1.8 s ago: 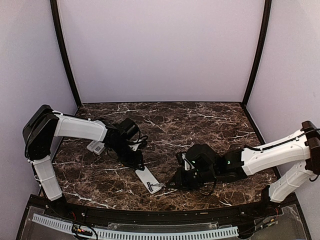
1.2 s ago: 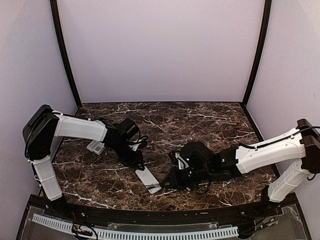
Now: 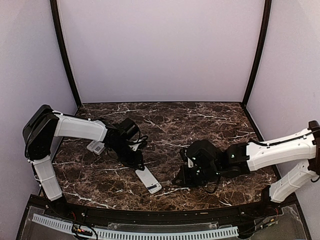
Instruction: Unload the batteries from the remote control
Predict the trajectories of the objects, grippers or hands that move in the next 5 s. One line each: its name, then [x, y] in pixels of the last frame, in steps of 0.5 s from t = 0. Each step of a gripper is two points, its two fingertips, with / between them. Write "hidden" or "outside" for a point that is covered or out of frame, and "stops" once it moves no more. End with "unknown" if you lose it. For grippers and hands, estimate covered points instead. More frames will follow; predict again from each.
blue battery: [152, 187] [152, 187] [151, 187] [145, 189] [140, 193] [134, 199] [131, 203] stops
clear-handled screwdriver: [173, 182] [169, 185] [167, 185] [165, 185] [170, 176] [177, 163] [179, 156] [174, 162] [174, 167] [174, 170] [174, 170]
robot's left gripper: [139, 169]/[144, 170] [139, 169]/[144, 170] [139, 169]/[144, 170] [139, 169]/[144, 170] [139, 169]/[144, 170] [135, 159]/[145, 161] [94, 112]/[106, 110] [87, 114]/[100, 112] [87, 114]/[100, 112] [93, 124]/[104, 122] [95, 143]/[105, 141]
robot's right gripper: [174, 183]/[175, 183] [172, 185]/[174, 185] [170, 186]/[172, 186] [167, 186]/[169, 186] [166, 186]/[168, 186] [174, 172]/[176, 172] [178, 154]/[180, 155] [173, 162]/[174, 162] [171, 163]/[181, 165] [175, 149]/[189, 153] [178, 146]/[192, 147]

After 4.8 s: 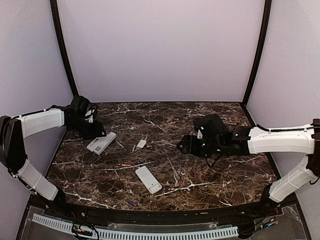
long white remote with QR label: [105, 143] [105, 143] [105, 143] [104, 143] [104, 143] [105, 140] [113, 130] [134, 136] [151, 155] [158, 163] [160, 165]
white battery cover: [110, 137] [110, 137] [109, 137] [107, 136] [106, 135] [106, 131] [116, 122] [140, 127] [160, 147] [168, 155] [170, 158]
robot's left gripper: [96, 137]/[106, 135] [95, 149]/[105, 146] [95, 148]/[104, 146] [97, 149]/[107, 148] [100, 152]/[108, 152] [101, 153]/[108, 153] [106, 138]/[112, 137] [126, 148]/[131, 151] [139, 168]/[143, 174] [144, 170]/[148, 176] [145, 173]/[148, 180]
robot's right gripper: [178, 146]/[192, 149] [179, 147]/[192, 147] [184, 149]/[196, 149] [184, 149]/[195, 149] [181, 152]/[192, 150] [184, 148]/[196, 148] [189, 139]/[202, 142] [185, 142]/[198, 145] [177, 140]/[186, 144] [177, 154]/[185, 159] [170, 156]/[176, 160]

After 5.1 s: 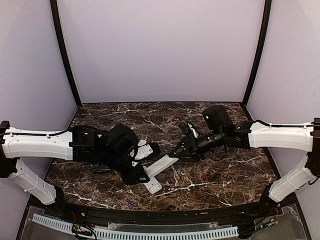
long white remote with QR label: [161, 166] [161, 167] [161, 168] [164, 138] [165, 124] [163, 124] [161, 126] [159, 127] [158, 130] [158, 132] [157, 134]
white battery cover: [170, 158] [171, 160] [172, 160] [175, 133] [177, 119] [176, 120] [174, 122] [172, 123] [172, 126] [171, 129] [171, 131]
robot's left gripper: [145, 173]/[149, 181] [145, 175]/[149, 182] [143, 161]/[154, 173] [146, 140]/[155, 134] [152, 136]/[155, 128] [152, 133]/[154, 127] [153, 134]/[155, 129] [152, 132]/[152, 129] [151, 135]/[151, 133] stops
robot's right gripper: [170, 156]/[175, 160] [170, 159]/[173, 161] [173, 158]/[175, 159] [183, 127]/[183, 128] [183, 117]/[183, 119] [182, 119]/[182, 120] [180, 121]/[180, 123] [177, 121]/[178, 123] [172, 128]/[174, 132] stops

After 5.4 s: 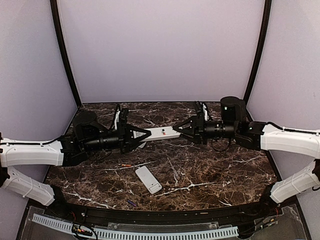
long white remote with QR label: [157, 134] [155, 135] [151, 135] [136, 134] [119, 134] [113, 135] [111, 136] [119, 141] [131, 148] [139, 153] [139, 154]
white battery cover: [174, 131] [177, 131] [182, 130] [188, 130] [187, 138] hidden [178, 145] hidden hidden hidden hidden
robot's left gripper: [150, 136]/[150, 133] [149, 135]/[149, 133] [147, 138]/[147, 135] [129, 135]/[130, 133] [110, 136]/[111, 134] [106, 136]/[107, 134] [104, 136]/[105, 135] [104, 138]/[105, 137] [119, 149]/[120, 148] [133, 152]/[134, 151] [134, 155]/[135, 153]
robot's right gripper: [174, 129]/[177, 133] [179, 128]/[181, 131] [184, 126]/[184, 126] [192, 120]/[192, 120] [187, 136]/[187, 136] [181, 137]/[182, 137] [175, 139]/[176, 139] [163, 142]/[175, 140] [163, 128]/[174, 124] [152, 153]/[160, 141] [142, 167]/[150, 151]

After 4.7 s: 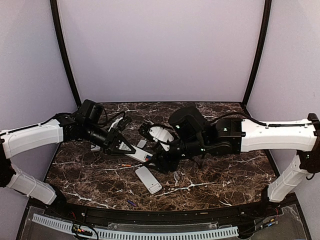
long white remote with QR label: [138, 154] [139, 154] [139, 153] [156, 146] [161, 149] [157, 156] [158, 158] [158, 160] stops
robot's left gripper: [134, 154]/[135, 152] [135, 154]/[135, 153] [135, 153]/[136, 151] [117, 127]/[126, 122] [75, 111]/[89, 105] [71, 119]/[86, 115] [71, 118]/[86, 114] [71, 118]/[86, 114] [71, 118]/[86, 114] [79, 121]/[92, 117] [106, 139]/[116, 134]
robot's right gripper: [145, 165]/[153, 151] [144, 166]/[150, 152] [144, 163]/[148, 155] [158, 157]/[164, 152] [159, 156]/[166, 154] [155, 162]/[162, 160] [157, 166]/[164, 164] [157, 166]/[164, 164] [154, 166]/[165, 163] [161, 155]/[176, 152] [170, 169]/[182, 166]

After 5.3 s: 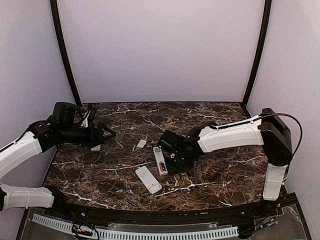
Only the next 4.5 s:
clear-handled screwdriver: [174, 170] [174, 160] [174, 150] [172, 143] [160, 144] [150, 146] [148, 149] [149, 150] [149, 149] [147, 145]
robot's left gripper: [106, 140]/[115, 134] [105, 141]/[114, 135] [104, 145]/[113, 138] [124, 143]/[133, 137] [138, 140]/[146, 131] [140, 137]/[146, 129] [141, 137]/[144, 134] [142, 138]/[144, 135] [143, 138]/[143, 138] [137, 128]/[137, 128]
robot's right gripper: [169, 172]/[178, 169] [172, 174]/[179, 172] [177, 172]/[178, 171] [171, 148]/[172, 147] [159, 150]/[160, 149] [152, 151]/[153, 150] [149, 156]/[151, 154] [151, 155]/[152, 154] [151, 155]/[152, 153] [153, 143]/[168, 137]

